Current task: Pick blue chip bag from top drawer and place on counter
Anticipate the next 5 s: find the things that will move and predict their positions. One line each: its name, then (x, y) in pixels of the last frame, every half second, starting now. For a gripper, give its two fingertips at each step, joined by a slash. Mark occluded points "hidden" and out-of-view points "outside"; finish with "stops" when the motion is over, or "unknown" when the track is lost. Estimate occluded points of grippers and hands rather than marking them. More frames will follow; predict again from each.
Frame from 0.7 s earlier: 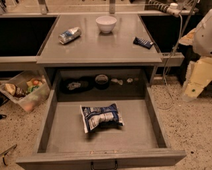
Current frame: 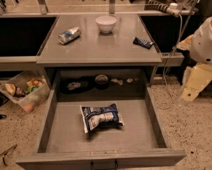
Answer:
blue chip bag: (101, 118) (101, 118) (101, 118) (101, 118) (101, 118) (101, 118) (101, 119) (101, 122) (103, 120) (104, 109) (104, 86)
robot gripper: (177, 46)/(181, 104) (154, 68)/(157, 118) (141, 78)/(144, 123) (135, 82)/(137, 124) (125, 88)/(125, 129) (111, 98)/(112, 138) (105, 106)/(106, 136) (103, 112)/(104, 128) (105, 109)/(105, 120) (108, 97)/(108, 107) (107, 74)/(109, 84)

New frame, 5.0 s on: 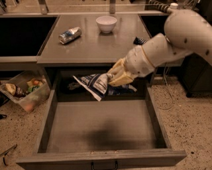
blue chip bag: (104, 86) (101, 82) (98, 69) (95, 50) (90, 25) (92, 16) (93, 24) (95, 34) (95, 41) (95, 45) (95, 45)
robot gripper: (107, 74)/(109, 84) (104, 69)/(107, 80) (100, 56)/(104, 67) (96, 37)/(100, 47) (93, 13)/(95, 23) (95, 3)/(97, 14) (96, 12)/(97, 22) (98, 23)/(98, 32) (98, 31)/(98, 39) (98, 36)/(97, 44) (98, 36)/(97, 44)

